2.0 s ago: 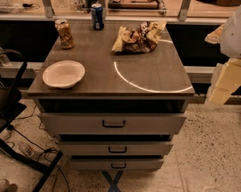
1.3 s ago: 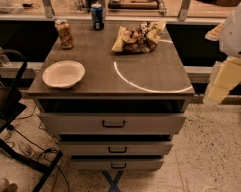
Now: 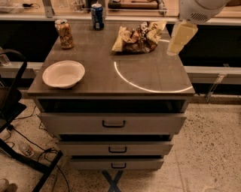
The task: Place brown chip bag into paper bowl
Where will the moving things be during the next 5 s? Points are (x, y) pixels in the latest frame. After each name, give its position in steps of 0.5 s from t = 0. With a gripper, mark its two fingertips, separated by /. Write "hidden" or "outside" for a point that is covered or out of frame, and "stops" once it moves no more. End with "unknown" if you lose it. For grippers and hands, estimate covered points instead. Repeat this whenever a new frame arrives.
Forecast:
robot gripper: (171, 54)/(180, 11) (157, 46)/(167, 9) (143, 42)/(152, 11) (136, 43)/(143, 15) (135, 47)/(140, 18) (135, 50)/(137, 22) (134, 51)/(135, 27) (134, 48)/(133, 31) (133, 45)/(132, 36) (132, 44)/(132, 36) (133, 42)/(133, 35)

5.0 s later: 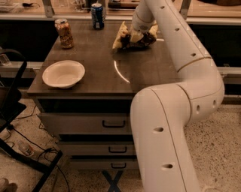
brown chip bag: (136, 36) (142, 31) (148, 24) (144, 23) (139, 22) (131, 21) (114, 22) (108, 23) (92, 27) (70, 36) (55, 45)
robot gripper: (133, 42)/(133, 35) (138, 35)/(137, 28) (143, 24)/(143, 17) (138, 23)/(138, 16) (133, 22)/(133, 15) (125, 22)/(124, 15) (111, 24)/(109, 18) (106, 25)/(104, 19) (91, 29)/(89, 24) (71, 37)/(69, 33) (56, 47)/(54, 43)

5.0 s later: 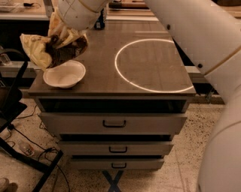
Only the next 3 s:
brown chip bag: (55, 45) (53, 51) (53, 55) (55, 57) (58, 60) (59, 62) (60, 67)
robot gripper: (56, 47)/(54, 43) (54, 53)/(52, 49) (54, 56)/(52, 52) (56, 59)/(53, 55) (59, 61)/(56, 57) (62, 62)/(55, 57) (67, 66)/(50, 57)

